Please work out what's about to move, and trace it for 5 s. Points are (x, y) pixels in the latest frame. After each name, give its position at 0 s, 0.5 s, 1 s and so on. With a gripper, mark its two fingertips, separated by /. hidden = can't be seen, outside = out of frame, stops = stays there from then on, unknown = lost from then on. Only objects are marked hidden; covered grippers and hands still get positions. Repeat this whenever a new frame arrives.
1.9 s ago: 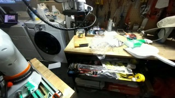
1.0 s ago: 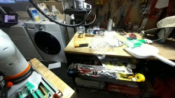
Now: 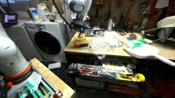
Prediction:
gripper: (79, 35)/(71, 32) (80, 34)/(73, 32) (81, 33)/(74, 29) (83, 35)/(76, 31) (85, 37)/(78, 33) (85, 37)/(79, 34) (84, 37)/(78, 34) (84, 37)/(78, 34) (82, 38)/(79, 36) (84, 35)/(80, 33) (84, 33)/(80, 31)

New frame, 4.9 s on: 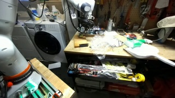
gripper: (84, 33)/(80, 31) (85, 35)/(79, 33) (85, 37)/(78, 34) (83, 37)/(79, 34) (82, 36)/(79, 34) (80, 33)/(80, 33) (81, 33)/(80, 33) (81, 33)/(77, 33) (82, 32)/(75, 32) stops

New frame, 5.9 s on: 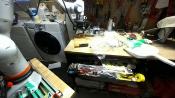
gripper: (83, 34)/(76, 34) (84, 35)/(77, 35) (83, 36)/(76, 35) (82, 36)/(76, 35) (81, 36)/(76, 36) (78, 36)/(76, 36) (80, 35)/(78, 35) (79, 35)/(77, 36) (82, 35)/(80, 36) (83, 36)/(81, 37) (84, 36)/(81, 37)

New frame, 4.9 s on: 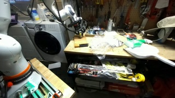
gripper: (84, 36)/(81, 37) (85, 35)/(81, 37) (84, 36)/(82, 37) (84, 35)/(82, 36) (83, 35)/(81, 36) (80, 35)/(78, 36) (79, 36)/(77, 36) (80, 36)/(77, 36) (80, 36)/(78, 37) (81, 36)/(77, 36) (82, 34)/(75, 35)

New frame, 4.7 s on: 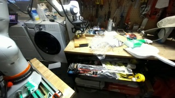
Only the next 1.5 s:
gripper: (82, 35)/(76, 36) (82, 33)/(75, 34) (75, 29)/(67, 28) (72, 29)/(64, 27)

